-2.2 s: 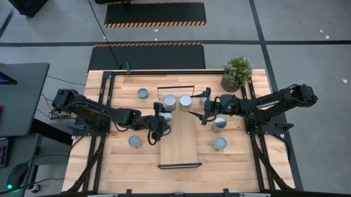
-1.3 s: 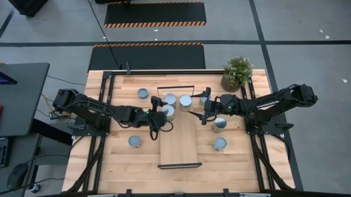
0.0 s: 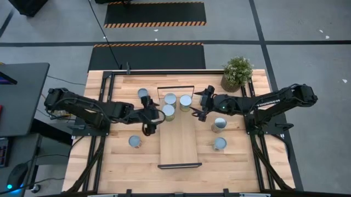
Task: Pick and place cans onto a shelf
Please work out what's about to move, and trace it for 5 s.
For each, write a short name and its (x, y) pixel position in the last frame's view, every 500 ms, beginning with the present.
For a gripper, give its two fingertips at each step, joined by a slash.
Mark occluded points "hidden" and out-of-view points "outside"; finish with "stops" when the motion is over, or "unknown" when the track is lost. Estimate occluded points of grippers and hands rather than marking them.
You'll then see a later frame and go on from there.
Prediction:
tall can with white label: (219, 125) (219, 125) (219, 125) (219, 125) (219, 125) (219, 125) hidden (219, 125) (219, 125) (215, 124) (204, 123)
robot's left gripper: (159, 106)/(162, 121) (157, 110)/(160, 124) (159, 110)/(161, 124) (158, 109)/(161, 122) (157, 112)/(160, 126) (152, 122)/(154, 135) (149, 125)/(152, 138) stops
robot's right gripper: (190, 107)/(194, 94) (193, 114)/(195, 101) (191, 116)/(193, 104) (187, 114)/(188, 102) (189, 112)/(191, 99) (194, 118)/(196, 105) (203, 128)/(203, 114) (212, 128)/(213, 115) (214, 128)/(216, 115) (216, 129)/(219, 118) (208, 126)/(210, 114)

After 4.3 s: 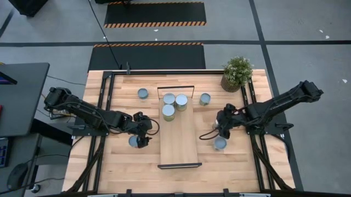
tall can with white label: (219, 125) (208, 123) (197, 122) (188, 120) (188, 121) (188, 121) (188, 122) (186, 117) (185, 113) stops
robot's right gripper: (216, 129)/(219, 116) (214, 129)/(216, 118) (199, 124)/(199, 112) (187, 128)/(186, 115) (185, 129)/(183, 116) (185, 130)/(182, 116) (193, 130)/(192, 116) (193, 111)/(197, 98) (195, 121)/(196, 108) (192, 121)/(193, 108) (193, 121)/(193, 109)

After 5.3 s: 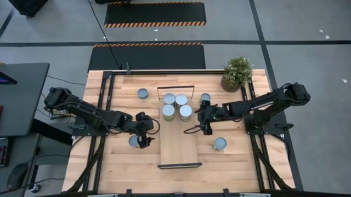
robot's left gripper: (152, 126)/(155, 139) (153, 125)/(155, 138) (155, 121)/(158, 134) (155, 120)/(159, 133) (155, 121)/(159, 133) (155, 119)/(159, 131) (161, 117)/(164, 131) (164, 116)/(168, 129) (164, 117)/(167, 130) (160, 120)/(163, 134) (142, 133)/(146, 147)
robot's right gripper: (195, 126)/(194, 113) (192, 124)/(191, 111) (194, 123)/(194, 110) (196, 120)/(197, 107) (189, 111)/(192, 99) (190, 113)/(193, 101) (191, 113)/(192, 101) (191, 115)/(192, 103) (193, 115)/(194, 102) (195, 114)/(198, 102) (196, 116)/(198, 104)

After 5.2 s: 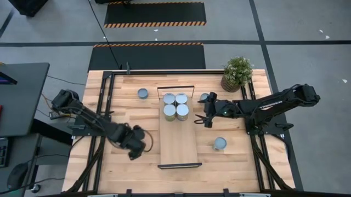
short can with orange label: hidden hidden (135, 142) (135, 142) (137, 141) (139, 140) (157, 130) (165, 132) (166, 130) stops
robot's left gripper: (131, 138)/(136, 151) (121, 142)/(128, 155) (128, 139)/(135, 150) (131, 138)/(139, 149) (132, 139)/(139, 148) (142, 133)/(146, 143) (158, 126)/(161, 136) (164, 127)/(166, 137) (165, 124)/(166, 134) stops
robot's right gripper: (195, 115)/(198, 102) (194, 114)/(196, 102) (194, 115)/(196, 102) (194, 115)/(195, 103) (194, 116)/(195, 103) (194, 116)/(195, 104) (193, 120)/(195, 107) stops

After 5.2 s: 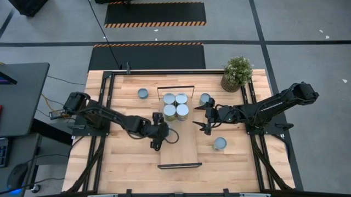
robot's left gripper: (166, 124)/(165, 136) (166, 124)/(165, 136) (168, 125)/(167, 137) (166, 121)/(165, 133) (166, 120)/(166, 132) (165, 119)/(164, 130) (154, 119)/(155, 129) (153, 119)/(153, 126) (156, 124)/(156, 131) (150, 117)/(150, 123) (145, 119)/(146, 125)
robot's right gripper: (193, 121)/(195, 109) (193, 121)/(195, 109) (193, 121)/(195, 109) (193, 122)/(195, 109) (193, 122)/(195, 109) (193, 122)/(195, 109) (194, 121)/(197, 108) (196, 112)/(201, 101) (199, 102)/(205, 92) (198, 98)/(203, 88) (201, 103)/(206, 93)

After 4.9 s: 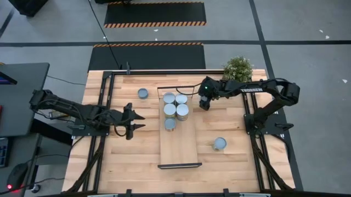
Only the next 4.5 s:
short can with green label: (205, 100) (205, 100) (204, 100) (203, 103) (196, 117) (191, 128) (188, 129) (185, 130) (183, 129) (182, 127)
robot's left gripper: (145, 119)/(146, 125) (145, 121)/(146, 127) (145, 120)/(146, 126) (145, 120)/(146, 126) (145, 118)/(146, 124) (146, 116)/(148, 123) (146, 118)/(148, 125) (146, 119)/(148, 126) (148, 120)/(149, 128) (152, 124)/(153, 132)
robot's right gripper: (200, 102)/(205, 92) (201, 105)/(206, 96) (202, 105)/(206, 97) (202, 107)/(206, 98) (197, 127)/(198, 117) (188, 135)/(189, 124) (184, 136)/(185, 125) (187, 136)/(189, 123) (188, 134)/(192, 122) (188, 129)/(192, 117)

